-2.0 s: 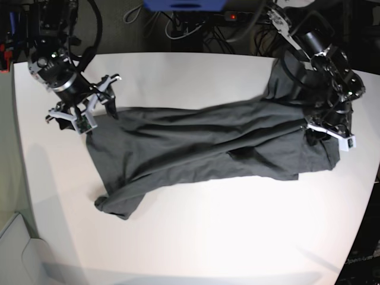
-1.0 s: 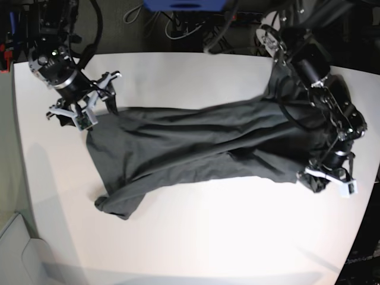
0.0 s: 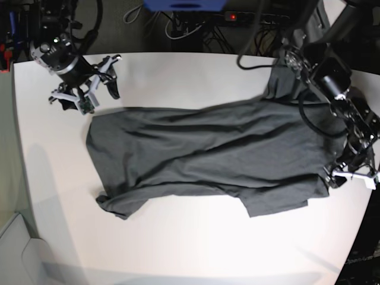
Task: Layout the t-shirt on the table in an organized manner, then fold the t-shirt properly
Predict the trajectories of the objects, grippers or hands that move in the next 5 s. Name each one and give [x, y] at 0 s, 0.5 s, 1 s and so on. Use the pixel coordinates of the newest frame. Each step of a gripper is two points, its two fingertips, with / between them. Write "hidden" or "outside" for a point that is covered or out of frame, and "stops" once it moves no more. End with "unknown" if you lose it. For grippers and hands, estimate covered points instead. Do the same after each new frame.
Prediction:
dark grey t-shirt: [226, 147] [226, 147] [226, 147] [226, 147] [227, 147] [229, 145] [229, 145] [237, 147] [245, 150] [252, 152] [233, 188]
robot's left gripper: [347, 175]/[330, 189] [364, 100]/[346, 112] [362, 85]/[347, 98] [347, 93]/[334, 103] [342, 97]/[342, 97] [349, 99]/[348, 99] [349, 99]/[348, 99] [349, 98]/[348, 98] [359, 103]/[358, 103] [377, 152]/[377, 152] [376, 195]/[375, 195]
robot's right gripper: [118, 98]/[96, 110] [117, 106]/[96, 118] [118, 104]/[97, 116] [118, 103]/[97, 115] [121, 107]/[99, 118] [118, 125]/[97, 135] [112, 119]/[92, 127] [126, 128]/[117, 132] [110, 136]/[107, 138] [106, 182]/[103, 183] [73, 222]/[70, 222]

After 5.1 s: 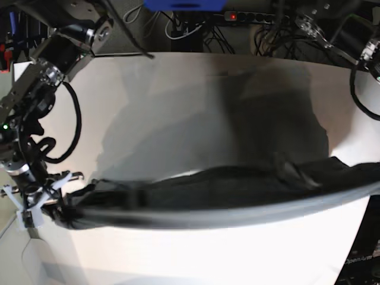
dark grey t-shirt: [229, 195] [235, 146] [233, 137] [227, 136] [225, 136] [225, 136] [225, 136] [225, 136] [225, 136] [226, 137] [229, 138]
robot's left gripper: outside [352, 132]/[352, 132] [341, 106]/[340, 106] [344, 100]/[331, 102] [356, 123]/[336, 122] [342, 180]/[325, 184] [303, 198]/[286, 204] [304, 200]/[287, 209] [306, 189]/[287, 197] [306, 180]/[288, 186] [304, 179]/[303, 179]
robot's right gripper: [64, 217]/[61, 217] [94, 162]/[91, 164] [100, 146]/[98, 148] [102, 135]/[86, 144] [103, 135]/[84, 145] [104, 135]/[85, 145] [103, 128]/[85, 139] stops

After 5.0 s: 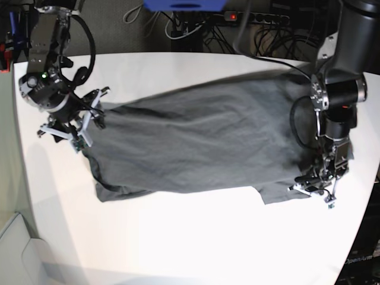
dark grey t-shirt: [229, 138] [232, 141] [237, 148] [239, 151] [240, 151] [239, 151] [237, 150] stops
robot's left gripper: [304, 179]/[303, 179] [303, 223]/[302, 223] [317, 247]/[316, 247] [322, 244]/[321, 244] [329, 241]/[328, 241] [338, 221]/[335, 222] [342, 220]/[323, 224] [350, 193]/[331, 199] [339, 132]/[320, 138] [333, 123]/[315, 130] [334, 120]/[316, 128]

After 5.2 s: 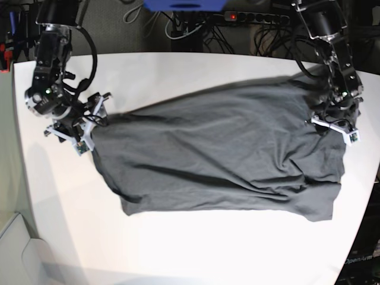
dark grey t-shirt: [236, 150] [236, 150] [237, 150] [241, 150] [249, 151] [254, 151] stops
robot's left gripper: [334, 120]/[316, 128] [334, 120]/[316, 128] [334, 120]/[317, 128] [334, 120]/[317, 128] [335, 118]/[317, 126] [335, 118]/[318, 126] [337, 118]/[320, 125] [337, 118]/[319, 126] [337, 117]/[320, 124] [338, 117]/[320, 124] [340, 116]/[322, 123]
robot's right gripper: [107, 125]/[89, 135] [107, 124]/[89, 134] [111, 129]/[93, 138] [126, 140]/[122, 143] [193, 157]/[192, 159] [216, 121]/[210, 144] [163, 147]/[148, 168] [175, 144]/[165, 155] [239, 174]/[230, 187] [206, 147]/[198, 161] [211, 124]/[203, 138]

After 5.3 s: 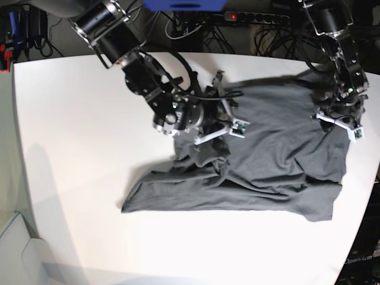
dark grey t-shirt: [255, 151] [254, 151] [254, 151] [255, 151] [255, 151] [244, 148] [231, 143] [227, 143] [227, 144] [227, 144] [220, 144]
robot's left gripper: [340, 116]/[322, 123] [340, 117]/[323, 124] [340, 116]/[323, 124] [340, 116]/[323, 124] [340, 118]/[322, 126] [341, 126]/[323, 133] [338, 129]/[320, 134] [344, 127]/[326, 132] [347, 124]/[329, 129] stops
robot's right gripper: [233, 107]/[229, 118] [189, 164]/[176, 179] [207, 150]/[193, 165] [219, 150]/[205, 165] [216, 141]/[214, 143] [125, 137]/[123, 139] [109, 88]/[104, 91] [77, 129]/[60, 136] [165, 170]/[150, 180] [153, 146]/[148, 149] [88, 161]/[84, 162]

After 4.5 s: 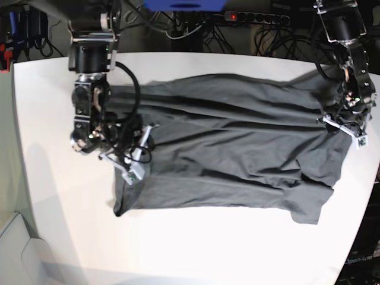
dark grey t-shirt: [227, 144] [220, 144] [220, 144] [220, 144] [217, 145] [202, 149] [189, 152] [187, 153] [193, 152] [222, 148] [240, 140]
robot's left gripper: [347, 122]/[329, 128] [347, 123]/[329, 128] [346, 132]/[326, 136] [337, 91]/[317, 95] [343, 86]/[323, 92] [332, 102]/[312, 107] [301, 121]/[278, 122] [192, 133]/[169, 125] [175, 111]/[166, 107] [292, 120]/[282, 119] [353, 140]/[343, 142]
robot's right gripper: [153, 146]/[148, 149] [88, 161]/[84, 162] [143, 190]/[138, 193] [219, 182]/[215, 186] [211, 184]/[207, 187] [151, 194]/[146, 195] [86, 188]/[82, 188] [83, 194]/[78, 194] [71, 204]/[66, 204] [80, 203]/[75, 204] [122, 198]/[117, 199]

